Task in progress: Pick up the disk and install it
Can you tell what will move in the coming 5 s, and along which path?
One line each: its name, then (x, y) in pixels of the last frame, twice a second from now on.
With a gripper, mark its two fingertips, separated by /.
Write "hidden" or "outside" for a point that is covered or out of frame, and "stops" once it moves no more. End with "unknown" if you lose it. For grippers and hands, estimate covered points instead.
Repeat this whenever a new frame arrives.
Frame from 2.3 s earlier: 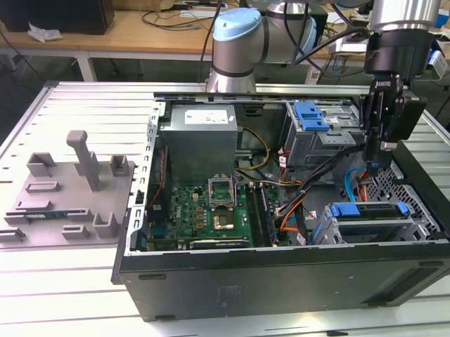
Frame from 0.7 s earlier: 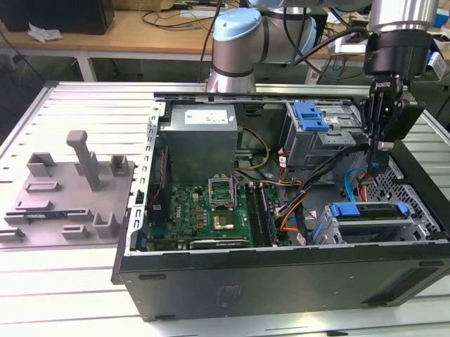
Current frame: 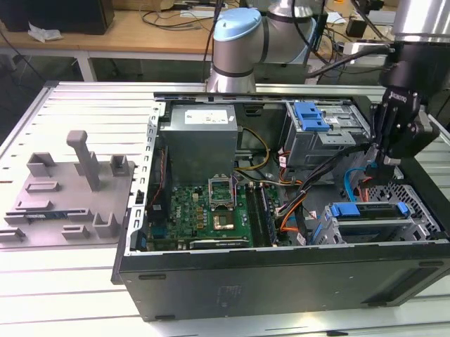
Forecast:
gripper: (378, 175)/(380, 177) (382, 178)/(384, 181) (384, 182)/(386, 185) (383, 182)/(385, 185) (385, 184)/(387, 187) (386, 186)/(388, 189) stops

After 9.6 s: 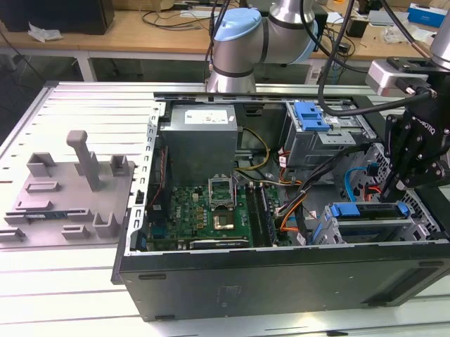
gripper: (388, 192)/(390, 195) (388, 192)/(390, 196) (387, 193)/(389, 196) (387, 194)/(389, 197) (386, 195)/(388, 198) (386, 195)/(388, 199) (385, 196)/(387, 200) (384, 198)/(386, 201) (383, 200)/(386, 203) (386, 187)/(395, 201) (393, 178)/(402, 191)

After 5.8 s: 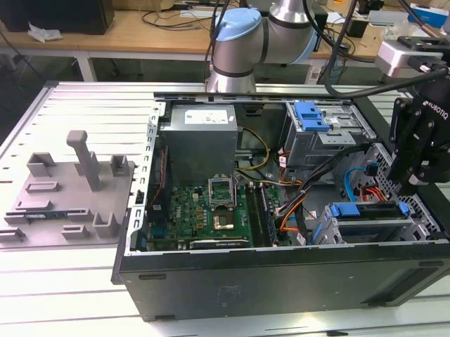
gripper: (393, 178)/(402, 192) (393, 178)/(402, 192) (392, 178)/(402, 191) (383, 162)/(391, 173) (381, 157)/(390, 167) (378, 160)/(388, 170) (375, 162)/(385, 172) (371, 163)/(379, 172) stops

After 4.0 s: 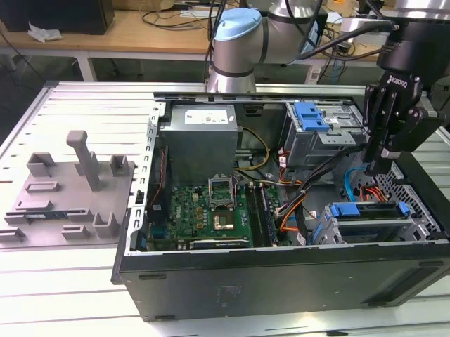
gripper: (369, 161)/(377, 170) (368, 163)/(377, 172) (369, 162)/(377, 170) (369, 162)/(378, 170) (370, 163)/(379, 171) (370, 163)/(379, 172) (371, 165)/(377, 171) (370, 167)/(376, 172) (370, 167)/(375, 173) stops

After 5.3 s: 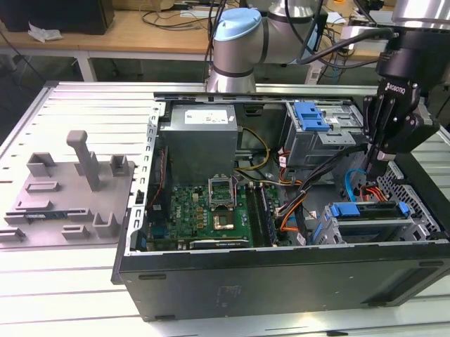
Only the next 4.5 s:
gripper: (371, 171)/(373, 173) (371, 170)/(373, 173) (374, 168)/(376, 171) (371, 170)/(372, 172) (366, 170)/(368, 173) (367, 172)/(369, 175) (369, 175)/(370, 178) (371, 177)/(372, 180) (374, 182)/(376, 186) (375, 184)/(376, 187)

